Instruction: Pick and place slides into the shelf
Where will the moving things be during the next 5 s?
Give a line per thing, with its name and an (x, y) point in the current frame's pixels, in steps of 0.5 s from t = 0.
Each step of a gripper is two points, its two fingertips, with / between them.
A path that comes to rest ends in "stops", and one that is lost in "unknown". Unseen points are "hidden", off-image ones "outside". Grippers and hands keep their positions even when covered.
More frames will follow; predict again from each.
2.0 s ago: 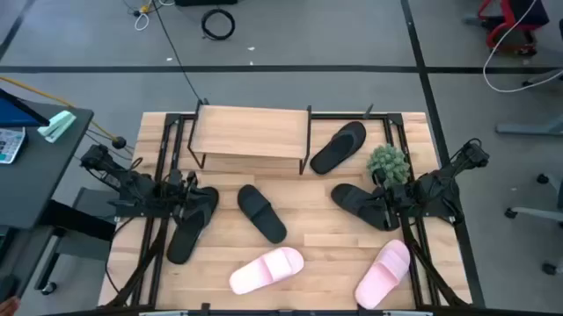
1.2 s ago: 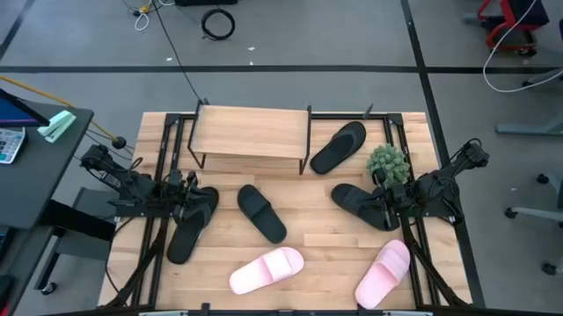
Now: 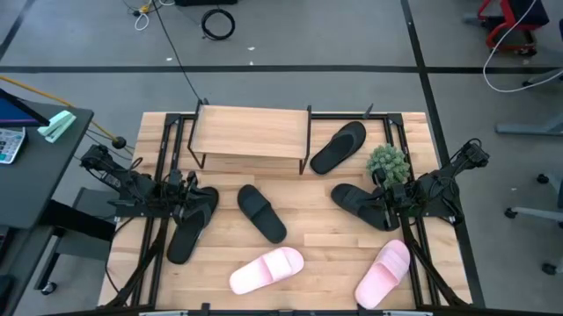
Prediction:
robot's left gripper: (214, 196)/(214, 197) (214, 196)/(214, 198) (214, 196)/(214, 197) (210, 190)/(210, 191) (211, 180)/(211, 181) (214, 169)/(214, 170) (220, 174)/(220, 175) stops
robot's right gripper: (357, 203)/(357, 202) (357, 203)/(357, 202) (357, 203)/(357, 202) (357, 202)/(357, 202) (361, 197)/(360, 196) (355, 189)/(355, 180) (347, 211)/(344, 202) (363, 205)/(365, 196) (367, 203)/(369, 194) stops

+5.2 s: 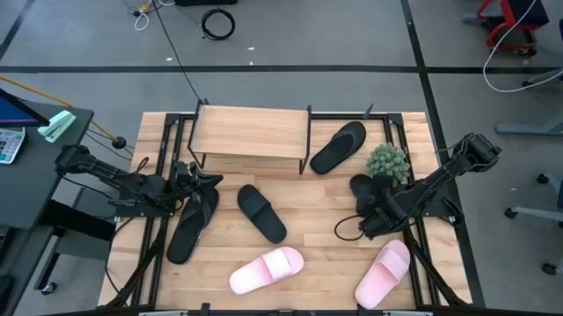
black slide sandal: (371, 204) (366, 202) (339, 197) (302, 167) (290, 128) (292, 121) (291, 121) (287, 126) stops
robot's left gripper: (223, 177)/(223, 177) (223, 177)/(223, 177) (223, 177)/(223, 177) (220, 173)/(220, 173) (217, 167)/(217, 168) (219, 168)/(219, 170) (218, 168)/(218, 169) (218, 170)/(218, 171) (241, 197)/(241, 198) (260, 205)/(261, 209) (259, 200)/(263, 208)
robot's right gripper: (368, 199)/(370, 190) (362, 194)/(363, 189) (333, 197)/(334, 196) (302, 151)/(303, 150) (295, 106)/(296, 106) (296, 107)/(296, 106) (298, 116)/(301, 110) (294, 124)/(297, 118) (295, 199)/(295, 191) (303, 229)/(303, 221) (308, 227)/(308, 219)

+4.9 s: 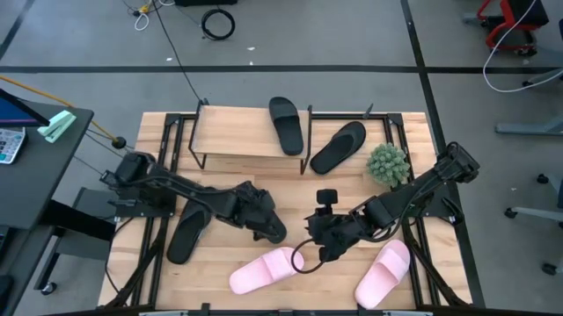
black slide sandal: (261, 213) (261, 213) (261, 213) (261, 216) (261, 219) (262, 214) (261, 174) (255, 134) (257, 125) (264, 124) (265, 126)
robot's left gripper: (263, 202)/(266, 210) (258, 202)/(262, 211) (256, 204)/(260, 211) (257, 207)/(261, 215) (256, 203)/(258, 207) (257, 210)/(257, 211) (259, 160)/(259, 160) (252, 118)/(252, 118) (253, 114)/(253, 114) (268, 114)/(268, 114) (269, 114)/(270, 119)

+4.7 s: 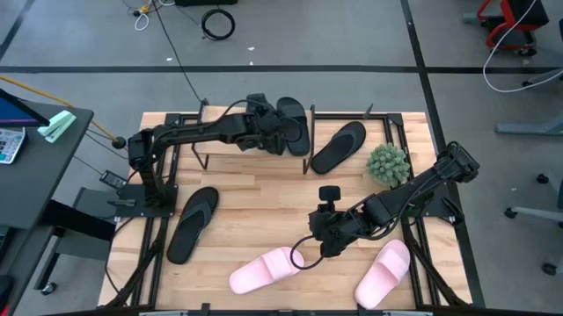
black slide sandal: (293, 126) (294, 126) (294, 126) (294, 126) (294, 126) (294, 126) (299, 127) (305, 129) stops
black slide sandal: (267, 126) (265, 126) (265, 126) (265, 126) (265, 126) (266, 126) (272, 127) (278, 128) stops
robot's left gripper: (266, 113)/(267, 114) (270, 116)/(271, 123) (239, 117)/(239, 118) (243, 111)/(243, 111) (243, 117)/(243, 117) (251, 113)/(251, 113) (260, 115)/(260, 115) (262, 114)/(262, 115) (266, 128)/(266, 129) (277, 163)/(278, 164) (277, 167)/(278, 168)
robot's right gripper: (309, 223)/(309, 215) (309, 223)/(309, 215) (310, 223)/(310, 215) (309, 221)/(310, 213) (309, 221)/(310, 213) (309, 221)/(309, 213) (308, 219)/(309, 211) (312, 220)/(313, 212) (345, 258)/(348, 251) (378, 286)/(382, 280) (387, 270)/(392, 264)

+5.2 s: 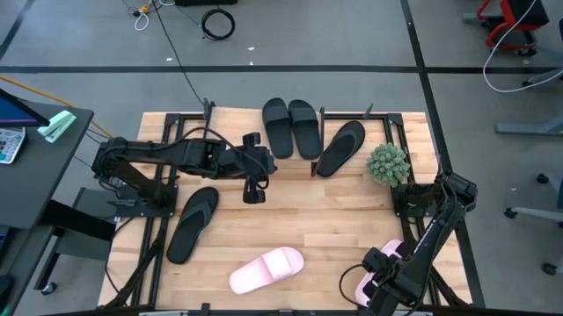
black slide sandal: (305, 129) (305, 129) (305, 129) (305, 129) (305, 129) (305, 129) (307, 129) (317, 131) (322, 132) stops
black slide sandal: (278, 128) (278, 128) (278, 128) (278, 128) (278, 128) (278, 128) (280, 128) (292, 126) (296, 126) stops
pink slide sandal: (383, 274) (383, 274) (380, 276) (340, 235) (295, 182) (251, 129) (251, 118) (264, 115) (267, 117) stops
wooden shelf with black metal legs: (263, 135) (263, 135) (263, 135) (263, 135) (263, 135) (263, 135) (264, 135) (272, 135) (277, 136) stops
robot's left gripper: (277, 167)/(277, 168) (277, 167)/(278, 168) (267, 175)/(267, 175) (231, 217)/(231, 218) (213, 230)/(213, 231) (211, 228)/(211, 230) (212, 228)/(212, 229) (212, 228)/(212, 229) (212, 228)/(213, 229) (213, 228)/(213, 229) (219, 234)/(219, 235)
robot's right gripper: (385, 273)/(391, 266) (387, 267)/(393, 259) (389, 261)/(390, 260) (315, 214)/(315, 214) (259, 138)/(259, 138) (247, 106)/(248, 105) (251, 107)/(252, 106) (272, 100)/(272, 100) (272, 105)/(273, 102) (272, 110)/(275, 104) (291, 160)/(294, 153)

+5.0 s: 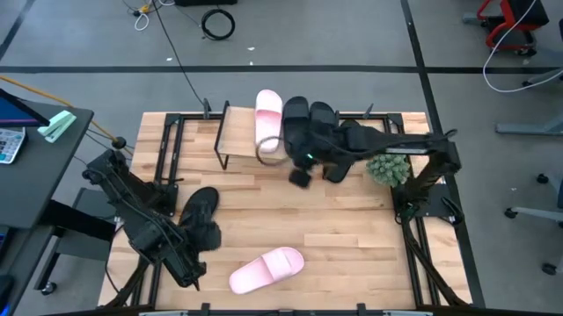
pink slide sandal: (267, 270) (267, 270) (267, 270) (270, 268) (274, 265) (276, 258) (266, 199) (256, 140) (247, 116) (230, 116) (228, 122)
robot's left gripper: (219, 234)/(219, 235) (260, 246)/(259, 249) (268, 262)/(262, 271) (275, 261)/(270, 269) (278, 254)/(276, 258) (271, 247)/(271, 248) (263, 188)/(263, 189) (248, 114)/(248, 115) (236, 101)/(236, 101) (224, 103)/(225, 103) (225, 112)/(226, 112)
robot's right gripper: (291, 160)/(294, 153) (321, 223)/(322, 215) (329, 235)/(330, 228) (327, 235)/(328, 227) (327, 235)/(328, 227) (326, 235)/(328, 228) (324, 232)/(325, 225) (323, 231)/(325, 223) stops

